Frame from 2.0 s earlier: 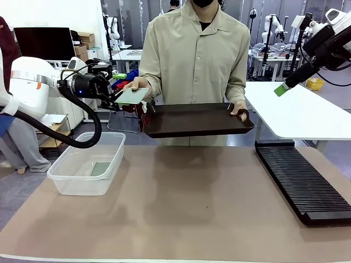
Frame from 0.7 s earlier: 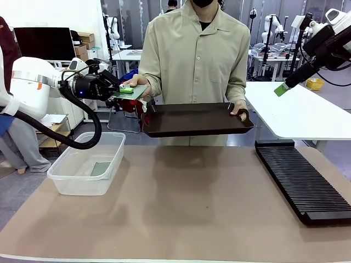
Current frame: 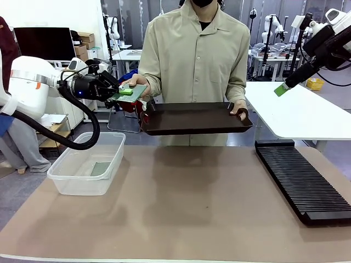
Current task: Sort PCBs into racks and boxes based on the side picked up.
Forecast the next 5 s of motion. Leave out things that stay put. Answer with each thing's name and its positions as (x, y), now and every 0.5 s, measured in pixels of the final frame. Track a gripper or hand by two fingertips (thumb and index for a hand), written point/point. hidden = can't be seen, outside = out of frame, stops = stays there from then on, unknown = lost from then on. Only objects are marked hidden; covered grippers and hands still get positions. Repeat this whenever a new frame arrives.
green circuit board: (129, 93) (128, 91) (128, 91) (129, 91) (129, 91) (128, 92) (123, 97) (108, 106) (93, 122) (86, 131) (86, 134)
dark brown tray: (195, 118) (195, 118) (195, 118) (195, 117) (190, 114) (188, 115) (199, 116) stops
hand on the left: (132, 85)/(121, 85) (131, 83)/(121, 84) (131, 83)/(121, 84) (140, 93)/(126, 106) (146, 112)/(136, 117) (144, 114)/(134, 117) (156, 114)/(146, 117) stops
hand on the right: (231, 113)/(242, 119) (231, 113)/(242, 119) (231, 113)/(242, 119) (231, 112)/(242, 118) (226, 110)/(236, 116) (224, 111)/(234, 117) (234, 112)/(245, 119) stops
robot's left gripper: (132, 93)/(132, 94) (132, 92)/(132, 93) (132, 92)/(132, 93) (132, 92)/(132, 93) (132, 92)/(132, 93) (132, 92)/(132, 93) (128, 97)/(128, 98) (111, 107)/(111, 108) (94, 126)/(94, 126) (87, 133)/(87, 133) (90, 139)/(89, 139)

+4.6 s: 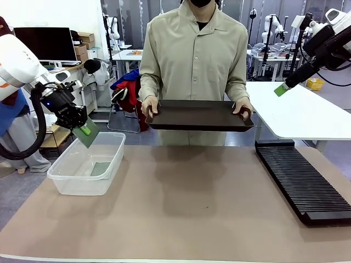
green circuit board: (86, 132) (86, 135) (87, 138) (88, 140) (92, 146) (95, 152) (99, 157) (101, 160) (102, 161) stops
robot's left gripper: (88, 134)/(87, 134) (90, 139)/(89, 139) (90, 139)/(89, 139) (90, 142)/(90, 143) (91, 152)/(90, 152) (95, 157)/(94, 158) (99, 158)/(98, 158) (103, 162)/(102, 162) (107, 160)/(99, 164) (107, 152)/(92, 158) (105, 151)/(89, 157)

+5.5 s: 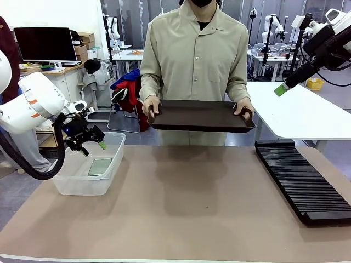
robot's left gripper: (105, 149)/(88, 155) (105, 150)/(88, 156) (105, 150)/(88, 156) (103, 149)/(87, 155) (88, 138)/(75, 140) (74, 132)/(71, 126) (68, 131)/(68, 123) (76, 127)/(80, 120) (72, 115)/(78, 107) (67, 105)/(70, 97) (66, 101)/(66, 94)

